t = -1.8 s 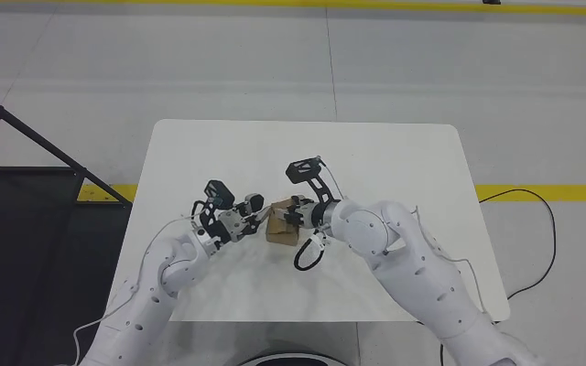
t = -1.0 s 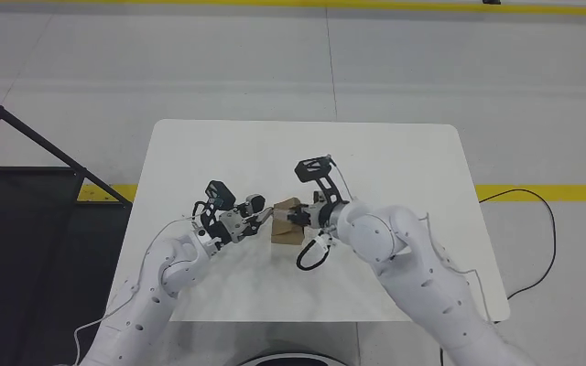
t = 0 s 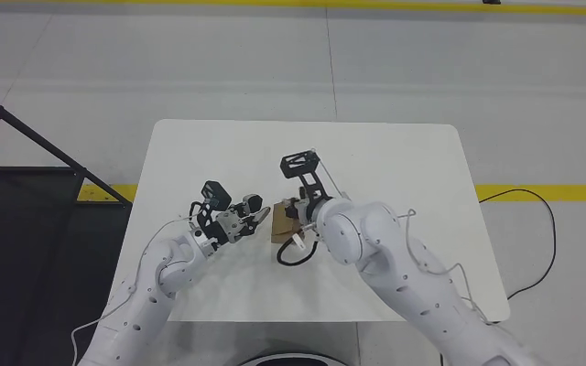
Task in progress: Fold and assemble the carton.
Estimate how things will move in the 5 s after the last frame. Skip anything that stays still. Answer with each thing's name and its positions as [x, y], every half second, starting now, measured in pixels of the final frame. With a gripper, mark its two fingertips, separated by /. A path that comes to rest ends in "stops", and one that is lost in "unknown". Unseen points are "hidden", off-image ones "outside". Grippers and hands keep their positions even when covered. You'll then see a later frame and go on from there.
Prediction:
robot's left gripper: [259, 196]/[273, 212] [259, 196]/[273, 212] [259, 196]/[273, 212] [258, 196]/[273, 212] [258, 196]/[273, 212] [258, 195]/[273, 212] [248, 196]/[264, 214] [219, 188]/[250, 217] [215, 187]/[252, 220] [223, 189]/[260, 225] [246, 189]/[286, 223]
robot's right gripper: [279, 203]/[304, 195] [286, 203]/[297, 199] [286, 203]/[293, 201] [288, 202]/[288, 201] [287, 201]/[288, 200] [269, 207]/[320, 192] [283, 207]/[332, 186] [303, 223]/[330, 200] [305, 230]/[328, 204] [308, 235]/[329, 201] [304, 242]/[323, 201]

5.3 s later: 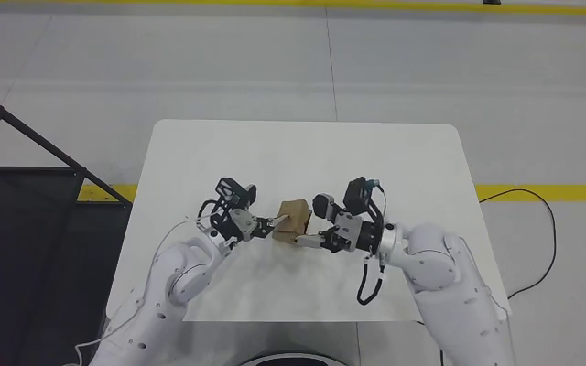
robot's right gripper: [296, 243]/[315, 200] [287, 243]/[306, 208] [283, 247]/[302, 212] [286, 242]/[304, 210] [294, 237]/[311, 208] [292, 242]/[308, 213] [291, 243]/[308, 215] [290, 243]/[307, 215] [291, 245]/[307, 217] stops

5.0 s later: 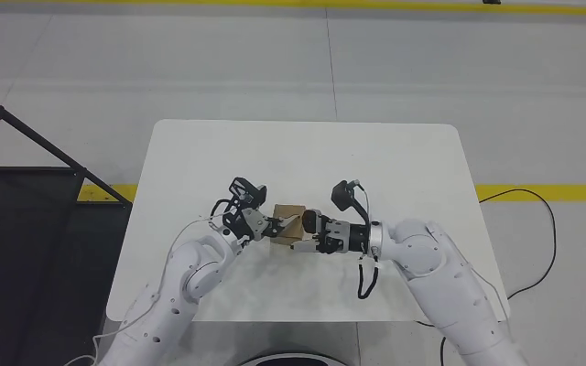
robot's left gripper: [261, 187]/[300, 220] [258, 187]/[297, 218] [258, 187]/[297, 218] [259, 187]/[298, 219] [260, 187]/[299, 219] [261, 188]/[299, 220] [260, 188]/[299, 220] [259, 187]/[297, 218] [252, 185]/[290, 213] [245, 189]/[283, 216] [242, 191]/[279, 218]
robot's right gripper: [293, 248]/[304, 218] [303, 251]/[312, 220] [294, 254]/[304, 224] [292, 253]/[303, 224] [291, 254]/[303, 225] [291, 255]/[304, 226] [296, 241]/[310, 211] [295, 239]/[310, 215] [289, 247]/[304, 219] [287, 249]/[302, 220] [296, 243]/[313, 210]

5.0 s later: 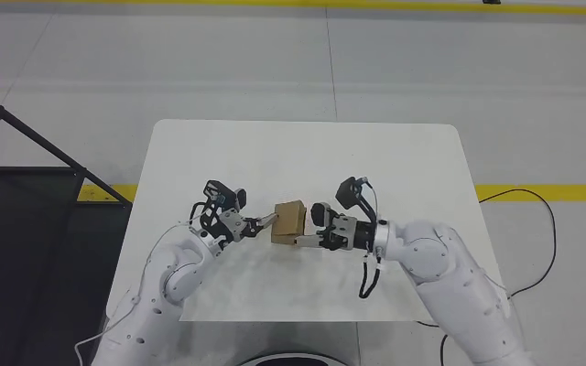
robot's left gripper: [242, 191]/[279, 218] [243, 192]/[281, 219] [245, 192]/[283, 219] [247, 193]/[285, 220] [248, 193]/[286, 221] [251, 193]/[289, 222] [256, 193]/[292, 225] [262, 194]/[297, 229] stops
robot's right gripper: [296, 243]/[313, 210] [286, 252]/[305, 215] [283, 256]/[303, 218] [282, 259]/[302, 220] [280, 258]/[304, 221] [278, 261]/[301, 222] [277, 265]/[300, 224] [277, 268]/[299, 226] [276, 268]/[299, 226] [279, 259]/[303, 218] [283, 240]/[307, 207]

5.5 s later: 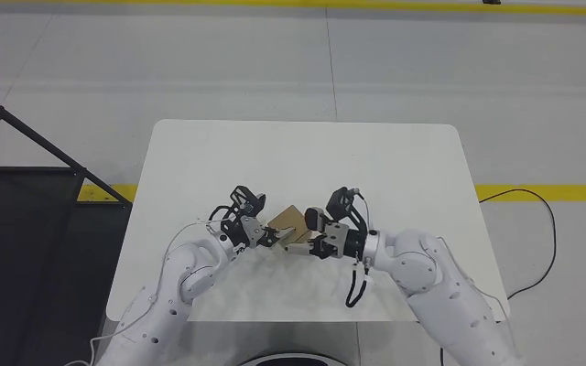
robot's left gripper: [261, 195]/[296, 232] [261, 195]/[296, 231] [262, 195]/[297, 231] [258, 194]/[292, 231] [255, 202]/[287, 241] [252, 197]/[286, 234] [242, 196]/[278, 227] [245, 199]/[282, 228] stops
robot's right gripper: [287, 250]/[307, 214] [286, 252]/[306, 218] [284, 250]/[305, 215] [280, 247]/[301, 215] [278, 246]/[299, 214] [280, 244]/[301, 209] [293, 244]/[319, 212] [285, 235]/[316, 209] [284, 231]/[314, 208] [287, 227]/[319, 202] [285, 228]/[310, 206]

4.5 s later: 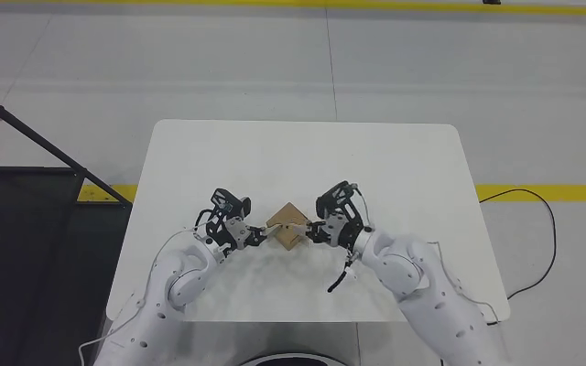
brown cardboard carton: [288, 226] [289, 226] [289, 227] [290, 227] [292, 227] [292, 227] [291, 227] [291, 225] [290, 221] [307, 222] [313, 228]
robot's left gripper: [246, 200]/[282, 229] [246, 200]/[282, 229] [246, 201]/[283, 229] [247, 201]/[284, 229] [248, 198]/[285, 228] [239, 195]/[277, 223] [239, 195]/[277, 222] [237, 193]/[276, 221] [235, 192]/[273, 218] [224, 188]/[264, 213] [244, 204]/[279, 236]
robot's right gripper: [287, 228]/[320, 202] [285, 228]/[309, 207] [300, 239]/[334, 208] [297, 250]/[329, 211] [296, 256]/[327, 213] [289, 254]/[323, 214] [280, 255]/[314, 216] [279, 245]/[309, 216] [282, 240]/[308, 215] [300, 240]/[325, 211] [308, 258]/[326, 219]

